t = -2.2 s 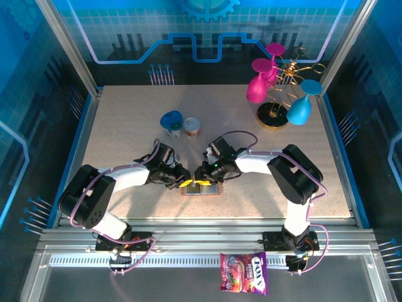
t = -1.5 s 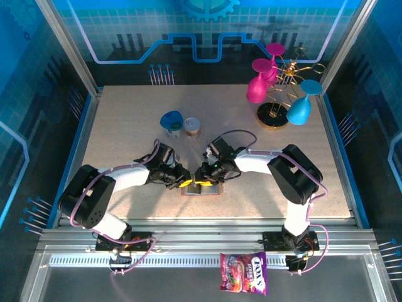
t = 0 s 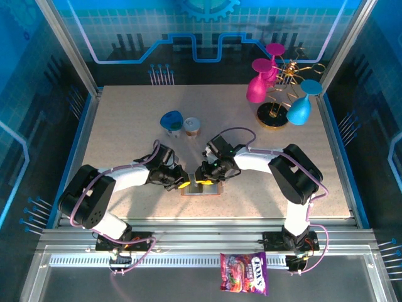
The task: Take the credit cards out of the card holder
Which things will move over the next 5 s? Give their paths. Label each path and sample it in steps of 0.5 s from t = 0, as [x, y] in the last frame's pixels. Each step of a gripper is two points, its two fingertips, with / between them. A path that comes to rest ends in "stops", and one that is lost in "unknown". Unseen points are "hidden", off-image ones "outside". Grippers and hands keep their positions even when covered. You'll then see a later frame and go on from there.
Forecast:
black credit card: [195, 184] [196, 184] [196, 184] [196, 184] [196, 184] [196, 184] [196, 184] [198, 183] [202, 183] [208, 182] [207, 181]
robot's right gripper: [197, 181]/[202, 182] [199, 180]/[204, 181] [200, 181]/[204, 182] [200, 181]/[203, 182] [201, 182]/[204, 183] [202, 183]/[205, 184] [201, 183]/[203, 184] [203, 183]/[204, 183] [212, 182]/[213, 182] [214, 181]/[215, 182] [207, 179]/[209, 180]

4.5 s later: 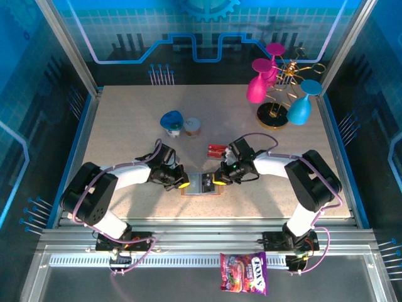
black credit card: [208, 182] [207, 181] [208, 180] [211, 172] [216, 159] [222, 144] [220, 140] [218, 137] stops
robot's left gripper: [188, 184]/[188, 184] [188, 184]/[188, 183] [188, 183]/[189, 183] [188, 177]/[188, 177] [181, 167]/[182, 167] [174, 164]/[175, 163] [173, 165]/[174, 165] [172, 168]/[173, 168] stops
robot's right gripper: [214, 181]/[215, 182] [207, 179]/[209, 180] [209, 181]/[210, 181] [210, 175]/[210, 175] [218, 160]/[219, 160] [227, 144]/[227, 144] [224, 136]/[224, 135] [221, 134]/[221, 134] stops

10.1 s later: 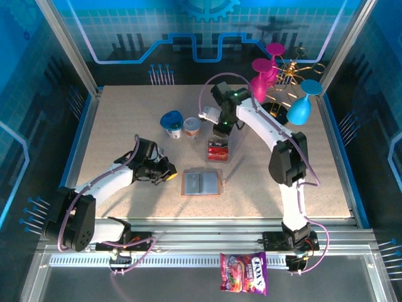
robot's left gripper: [176, 174]/[177, 173] [183, 182]/[183, 181] [183, 185]/[184, 185] [183, 187]/[183, 187] [183, 187]/[183, 187] [183, 187]/[183, 187] [182, 187]/[183, 187] [181, 188]/[182, 187] [184, 182]/[187, 180] [185, 185]/[190, 181] [186, 181]/[191, 177]
robot's right gripper: [218, 135]/[220, 131] [211, 151]/[213, 149] [201, 164]/[202, 164] [195, 176]/[197, 177] [192, 181]/[197, 182] [193, 183]/[198, 183] [194, 183]/[199, 184] stops

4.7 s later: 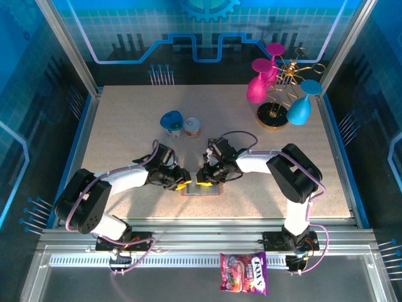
robot's left gripper: [186, 185]/[191, 181] [186, 182]/[192, 178] [188, 184]/[193, 180] [189, 183]/[193, 181] [187, 184]/[193, 180] [190, 183]/[194, 180] [191, 182]/[195, 178] [198, 179]/[205, 174] [202, 182]/[212, 176] [205, 183]/[215, 177] [207, 183]/[217, 177]
robot's right gripper: [197, 182]/[201, 184] [197, 182]/[201, 183] [197, 182]/[201, 184] [198, 182]/[201, 183] [198, 182]/[201, 183] [198, 182]/[201, 183] [201, 175]/[204, 177] [210, 169]/[213, 171] [215, 169]/[219, 171] [221, 168]/[224, 170] [222, 170]/[226, 173]

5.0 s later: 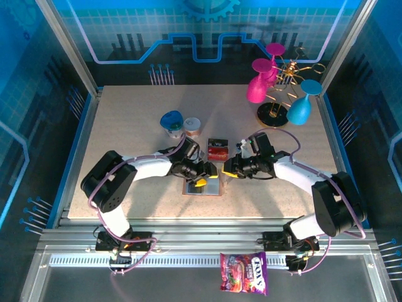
robot's left gripper: [206, 183]/[217, 177] [196, 176]/[206, 170] [187, 183]/[196, 178] [187, 186]/[195, 181] [188, 184]/[192, 181] [189, 185]/[191, 184] [188, 185]/[191, 184] [188, 186]/[190, 185] [189, 185]/[191, 184] [189, 183]/[191, 181] [194, 179]/[195, 178]
robot's right gripper: [222, 170]/[226, 172] [216, 174]/[219, 175] [205, 178]/[208, 180] [202, 181]/[205, 182] [199, 179]/[203, 181] [197, 180]/[200, 181] [198, 181]/[202, 182] [200, 181]/[204, 182] [201, 180]/[206, 181] [202, 178]/[206, 179] [204, 178]/[208, 179]

